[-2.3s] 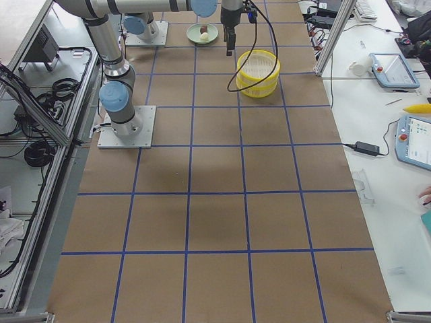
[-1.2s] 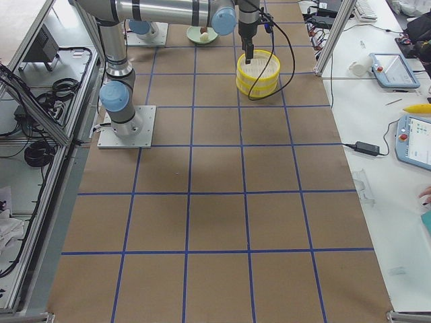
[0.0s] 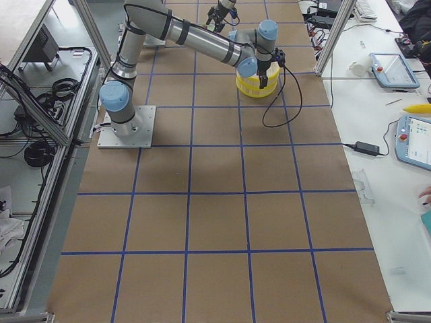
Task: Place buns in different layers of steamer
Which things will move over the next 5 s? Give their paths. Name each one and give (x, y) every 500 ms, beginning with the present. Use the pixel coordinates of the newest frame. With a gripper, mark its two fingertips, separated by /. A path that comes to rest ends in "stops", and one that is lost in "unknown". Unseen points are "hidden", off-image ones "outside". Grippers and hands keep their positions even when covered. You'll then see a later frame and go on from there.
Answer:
yellow upper steamer layer: (258, 69) (258, 69) (258, 71) (259, 77) (260, 86) (261, 103) (261, 108) stops
white bun: hidden hidden hidden hidden hidden (215, 24) (232, 30) (252, 37) (258, 47) (261, 54) hidden
robot's left gripper: (207, 25)/(213, 35) (205, 28)/(209, 37) (202, 30)/(206, 39) (201, 31)/(204, 40) (202, 35)/(204, 39) (213, 26)/(214, 27) (233, 21)/(233, 21) (249, 32)/(250, 32) (258, 49)/(259, 49) (258, 61)/(259, 61) (256, 64)/(259, 64)
robot's right gripper: (259, 75)/(261, 88) (260, 83)/(261, 88) (261, 83)/(261, 84) (261, 82)/(261, 83) (265, 104)/(266, 105) (265, 120)/(265, 121) (265, 126)/(266, 127) stops

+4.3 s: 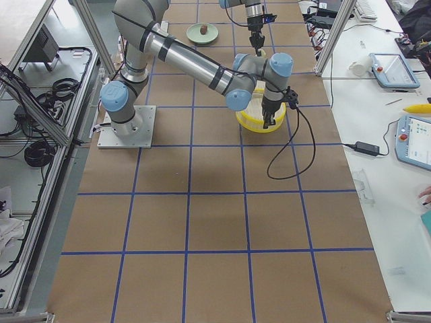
yellow upper steamer layer: (261, 110) (261, 110) (262, 109) (262, 108) (263, 91) (264, 75) (263, 72) (260, 72) stops
robot's left gripper: (259, 56)/(260, 56) (256, 64)/(258, 65) (255, 61)/(262, 62) (257, 57)/(264, 57) (253, 34)/(261, 37) (242, 10)/(247, 18) (225, 9)/(231, 18) (213, 13)/(221, 23) (207, 19)/(215, 30) (204, 22)/(212, 33) (202, 22)/(209, 33)
robot's right gripper: (265, 127)/(265, 128) (265, 127)/(265, 128) (265, 127)/(265, 128) (266, 125)/(266, 127) (270, 112)/(271, 113) (267, 89)/(267, 90) (263, 77)/(263, 79) (261, 82)/(261, 83) stops

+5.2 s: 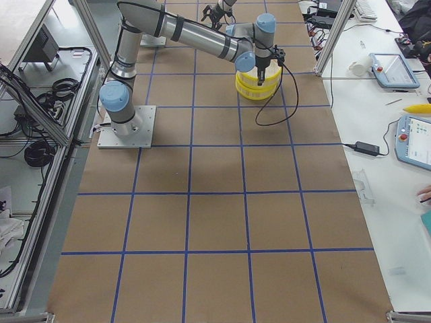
brown bun: hidden hidden hidden hidden hidden (223, 22) (233, 21) (244, 20) (251, 21) (253, 19) (253, 15)
robot's left gripper: (202, 21)/(209, 33) (203, 23)/(207, 30) (203, 23)/(207, 31) (205, 27)/(206, 29) (212, 26)/(212, 26) (221, 20)/(222, 21) (231, 15)/(231, 16) (240, 17)/(241, 17) (251, 21)/(251, 22) (252, 17)/(253, 17) (253, 14)/(253, 14)

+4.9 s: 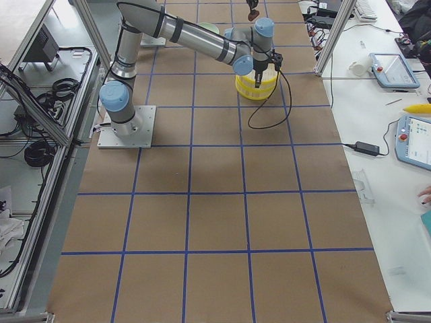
brown bun: (253, 15) (254, 14) (255, 15) (255, 15) (255, 16) (257, 26) (259, 36) (261, 46) (262, 58) (263, 68) (263, 68)
robot's left gripper: (252, 14)/(253, 14) (254, 12)/(255, 13) (254, 14)/(255, 14) (254, 14)/(255, 14) (254, 14)/(255, 14) (256, 14)/(256, 14) (257, 22)/(258, 23) (260, 41)/(261, 41) (256, 54)/(257, 54) (252, 49)/(259, 50) (249, 27)/(255, 31)
robot's right gripper: (257, 86)/(257, 87) (257, 87)/(257, 88) (257, 85)/(257, 86) (257, 85)/(257, 86) (257, 83)/(256, 87) (257, 76)/(256, 86) (250, 59)/(250, 70) (239, 38)/(240, 52) (238, 36)/(239, 50) stops

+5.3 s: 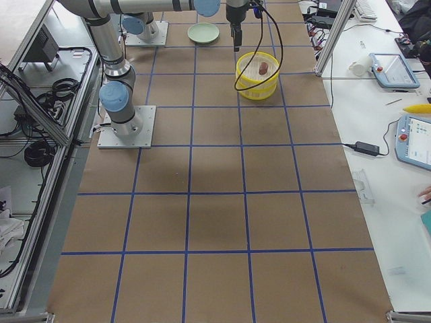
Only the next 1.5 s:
robot's left gripper: (245, 9)/(250, 15) outside/(237, 0) outside outside

